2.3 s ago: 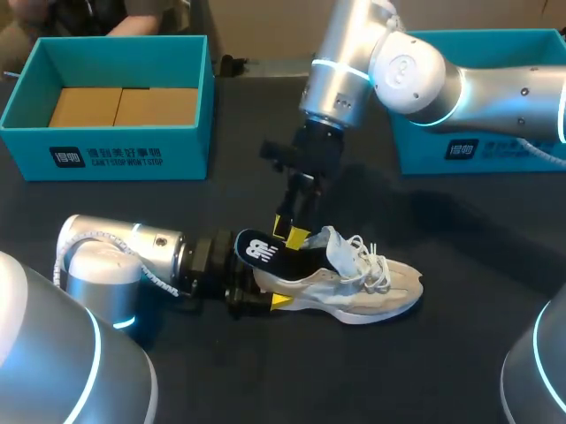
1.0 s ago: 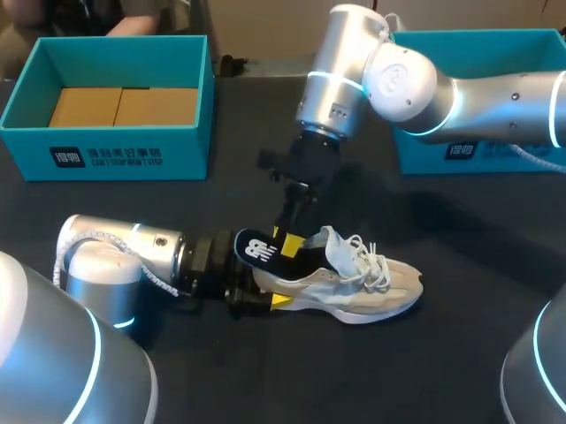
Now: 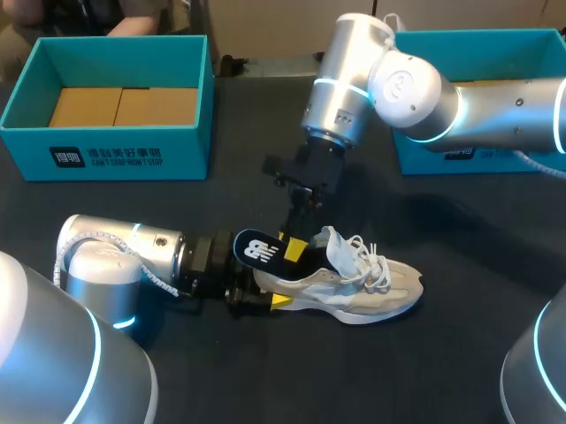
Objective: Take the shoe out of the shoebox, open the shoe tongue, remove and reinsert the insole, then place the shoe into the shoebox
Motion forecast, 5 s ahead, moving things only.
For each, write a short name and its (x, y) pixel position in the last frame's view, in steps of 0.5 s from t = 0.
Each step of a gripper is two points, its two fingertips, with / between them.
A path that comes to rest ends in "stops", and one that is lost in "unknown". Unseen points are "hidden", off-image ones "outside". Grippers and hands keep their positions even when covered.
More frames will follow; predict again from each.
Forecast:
black and blue insole: (305, 267) (305, 267) (306, 267) (300, 262) (289, 252) (275, 214) (262, 163) (263, 145) (269, 116) (284, 94) (304, 101)
robot's right gripper: (290, 262)/(283, 257) (290, 263)/(284, 259) (292, 265)/(286, 261) (287, 259)/(287, 259) (274, 242)/(274, 242) (256, 212)/(255, 211) (257, 165)/(256, 164) (246, 120)/(246, 120) (257, 105)/(257, 105) (272, 82)/(271, 81) (285, 75)/(285, 74)

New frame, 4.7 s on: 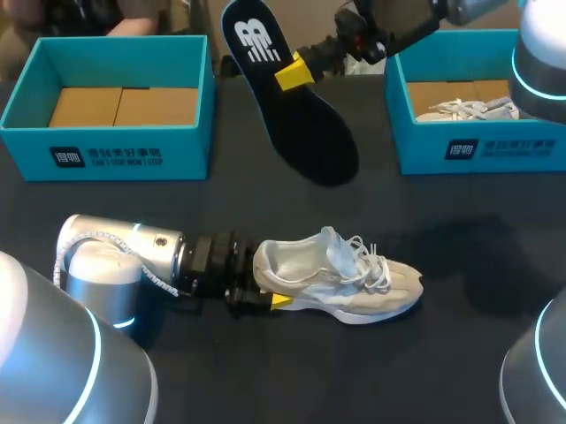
black and blue insole: (290, 96) (313, 104) (332, 111) (354, 122) (371, 132) stops
robot's left gripper: (296, 263)/(292, 299) (296, 263)/(292, 299) (296, 263)/(292, 299) (296, 263)/(292, 299) (296, 263)/(292, 299) (293, 261)/(289, 299) (278, 261)/(271, 300) (253, 256)/(247, 295) (246, 254)/(242, 296) (245, 241)/(237, 284) (253, 240)/(245, 282)
robot's right gripper: (279, 84)/(278, 84) (301, 82)/(301, 82) (322, 96)/(322, 95) (346, 106)/(346, 106) (366, 117)/(365, 116) stops

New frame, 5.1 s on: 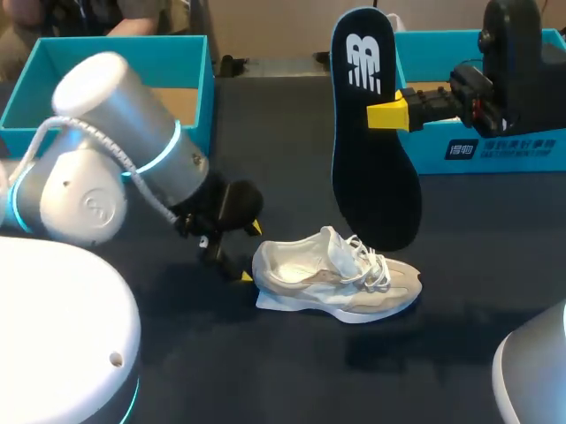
white and beige sneaker: (333, 279) (333, 279) (333, 279) (333, 279) (333, 279) (333, 279) (333, 279) (337, 280) (336, 272) (334, 267) (315, 260)
robot's left gripper: (255, 238)/(247, 279) (256, 237)/(250, 279) (265, 229)/(257, 269) (285, 212)/(276, 253) (314, 215)/(307, 254) (318, 233)/(317, 262) (314, 247)/(313, 264) (317, 256)/(317, 259) (324, 240)/(322, 242) (327, 236)/(325, 238) (321, 220)/(319, 221)

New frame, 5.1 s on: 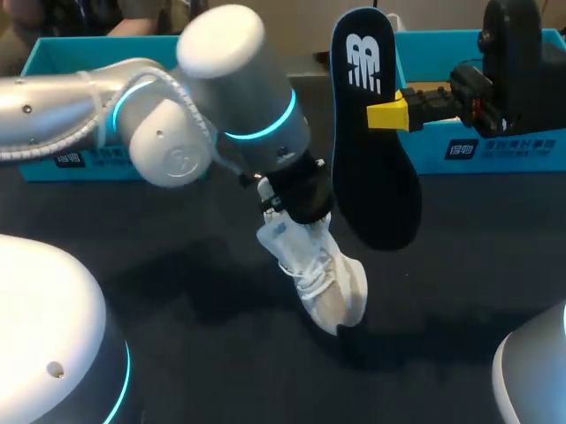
white and beige sneaker: (310, 258) (299, 263) (295, 265) (291, 267) (287, 269) (292, 273) (298, 277) (302, 280) stops
robot's left gripper: (320, 220)/(318, 221) (313, 228)/(311, 229) (310, 244)/(307, 244) (317, 245)/(314, 245) (305, 239)/(302, 239) (307, 249)/(304, 249) (322, 256)/(319, 257) (350, 241)/(318, 247) (347, 192)/(302, 210) (326, 178)/(290, 201) (316, 141)/(297, 171)

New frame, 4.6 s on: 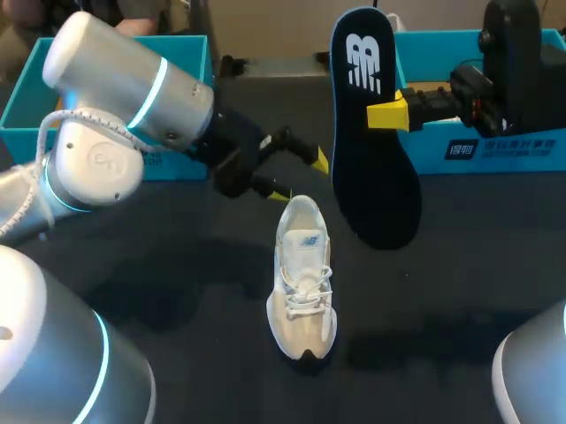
black and blue insole: (374, 133) (374, 133) (374, 125) (373, 109) (367, 98) (360, 94) (352, 103) (345, 112) (340, 124) (337, 123) (331, 127)
robot's left gripper: (325, 171)/(291, 196) (315, 139)/(297, 171) (292, 123)/(286, 159) (280, 118)/(281, 155) (281, 117)/(281, 154) (281, 117)/(281, 154) (280, 117)/(281, 154) (281, 117)/(281, 154) (281, 116)/(281, 154) (281, 117)/(281, 154) (285, 113)/(285, 149)
robot's right gripper: (367, 118)/(367, 117) (367, 118)/(367, 117) (369, 121)/(369, 120) (367, 96)/(366, 95) (367, 89)/(367, 89) (354, 66)/(354, 66) (351, 70)/(350, 71) (343, 80)/(343, 81) (334, 97)/(334, 98) (332, 96)/(332, 97) (320, 106)/(320, 106)

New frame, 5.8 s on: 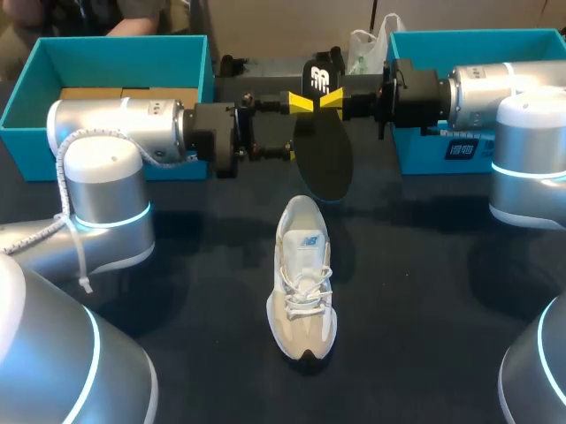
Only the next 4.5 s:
black and blue insole: (323, 133) (323, 131) (324, 128) (321, 129) (317, 133) (290, 132) (269, 124) (264, 105) (261, 96) (260, 102)
robot's left gripper: (312, 109)/(311, 146) (320, 118)/(320, 135) (323, 121)/(322, 131) (323, 124)/(323, 127) (320, 129)/(320, 131) (279, 128)/(279, 132) (268, 127)/(268, 130) (262, 102)/(262, 105) stops
robot's right gripper: (320, 105)/(320, 106) (320, 105)/(320, 106) (320, 105)/(320, 106) (320, 105)/(320, 106) (321, 96)/(322, 112) (341, 88)/(342, 126) (346, 89)/(347, 127) stops

